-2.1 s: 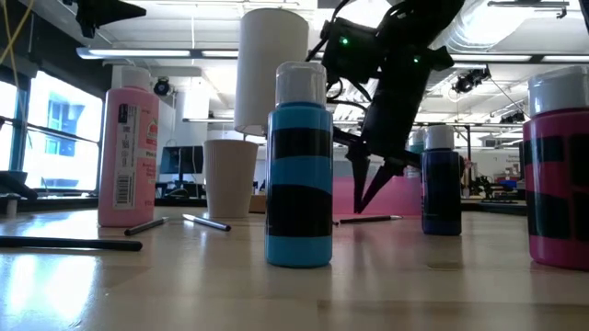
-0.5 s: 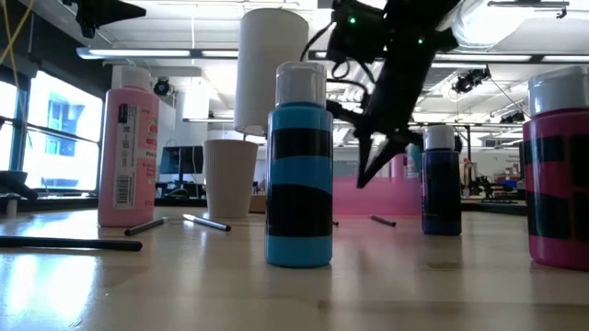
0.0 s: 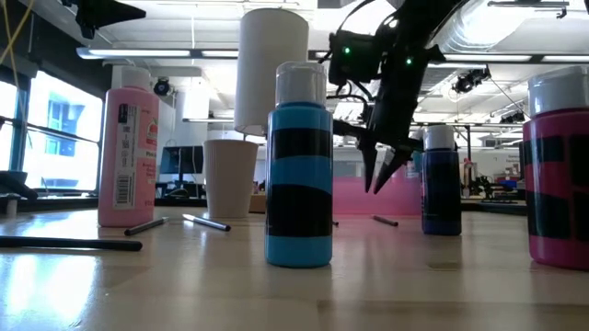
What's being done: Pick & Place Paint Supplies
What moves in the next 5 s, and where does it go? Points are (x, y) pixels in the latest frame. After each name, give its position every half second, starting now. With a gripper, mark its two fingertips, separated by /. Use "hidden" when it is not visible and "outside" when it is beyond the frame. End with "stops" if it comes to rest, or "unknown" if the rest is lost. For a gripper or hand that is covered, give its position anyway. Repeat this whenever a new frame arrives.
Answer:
black paintbrush with silver ferrule: (384, 221) (385, 221) (384, 220) (382, 218) (378, 212) (372, 202) (336, 125) (292, 31) (283, 11) (281, 6) (281, 6)
robot's left gripper: (147, 14)/outside (147, 14)/outside (147, 14)/outside (147, 14)/outside (147, 14)/outside (147, 14)/outside (147, 14)/outside (155, 5)/outside (200, 10)/outside (229, 11)/outside outside
robot's right gripper: (369, 188)/(375, 189) (364, 190)/(376, 192) (365, 207)/(376, 208) (366, 212)/(373, 213) (367, 213)/(367, 213) (359, 190)/(359, 190) (332, 114)/(332, 114) (296, 11)/(296, 11) outside outside outside

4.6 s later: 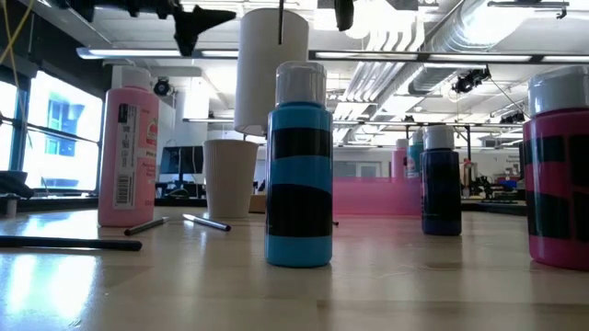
black paintbrush with silver ferrule: (281, 6) (281, 7) (282, 8) (282, 8) (283, 8) (283, 4) (283, 3) (275, 10) (255, 26) (235, 42) (226, 74)
robot's left gripper: (236, 14)/outside (265, 3)/outside outside outside outside outside outside outside (272, 18)/(272, 16) (251, 27)/(251, 26) (227, 56)/(227, 54)

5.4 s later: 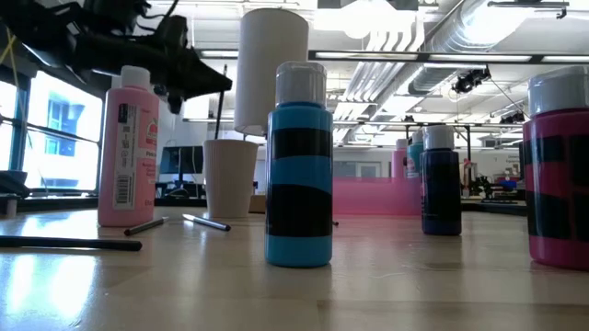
black paintbrush with silver ferrule: (221, 103) (234, 128) (232, 135) (237, 175) stops
robot's left gripper: (233, 85)/(233, 84) (246, 109)/(247, 108) (245, 115)/(245, 114) (243, 121)/(244, 118) (248, 108)/(249, 104) (257, 33)/(257, 27) outside outside outside (152, 13)/(153, 9) (152, 10)/(153, 5)
robot's right gripper: outside outside outside outside outside outside outside outside (334, 1)/(339, 10) (334, 6)/(338, 12) outside

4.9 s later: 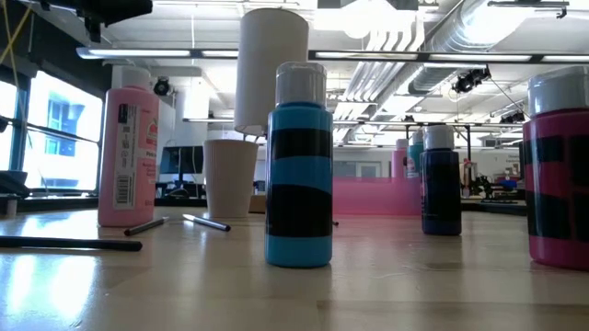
robot's left gripper: (152, 9)/(153, 5) (152, 11)/(153, 6) (152, 11)/(153, 7) (152, 19)/(153, 15) stops
robot's right gripper: outside outside (317, 51)/(317, 51) (312, 87)/(312, 87) (315, 97)/(316, 97) (313, 118)/(313, 118) (312, 132)/(312, 132) (320, 145)/(320, 145) (308, 171)/(322, 176) (312, 193)/(324, 195) (311, 202)/(322, 204)

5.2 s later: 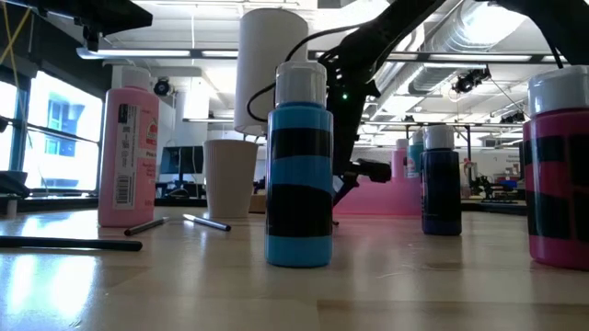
thin black paintbrush: (320, 221) (324, 220) (334, 217) (339, 216) (335, 203) hidden hidden (252, 76) (244, 87) (236, 119) (236, 145)
robot's right gripper: (313, 209)/(324, 210) (316, 210)/(323, 211) (315, 211)/(315, 211) (314, 211)/(315, 211) (310, 184)/(311, 184) (303, 134)/(303, 134) (279, 61)/(279, 62) (262, 26)/(262, 26) (253, 36)/(253, 37) (240, 71)/(240, 71) (237, 98)/(237, 98)

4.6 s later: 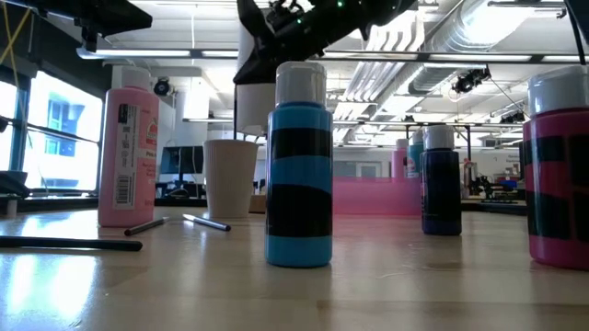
thin black paintbrush: (235, 126) (237, 150) (233, 154) (228, 168) stops
robot's left gripper: (152, 24)/(152, 20) (152, 24)/(152, 20) (152, 24)/(152, 20) (152, 24)/(152, 20) (151, 26)/(152, 22) (151, 28)/(152, 24) (150, 30)/(151, 26) (150, 29)/(151, 26) (149, 37)/(150, 34) (146, 50)/(148, 47) (147, 49)/(148, 46)
robot's right gripper: (239, 77)/(239, 77) (237, 101)/(237, 101) (235, 103)/(235, 103) (231, 97)/(238, 103) (251, 29)/(256, 36) (279, 50)/(283, 55) (292, 65)/(296, 72) (291, 46)/(296, 56) (291, 60)/(298, 69) (315, 79)/(324, 86) (292, 56)/(299, 64)

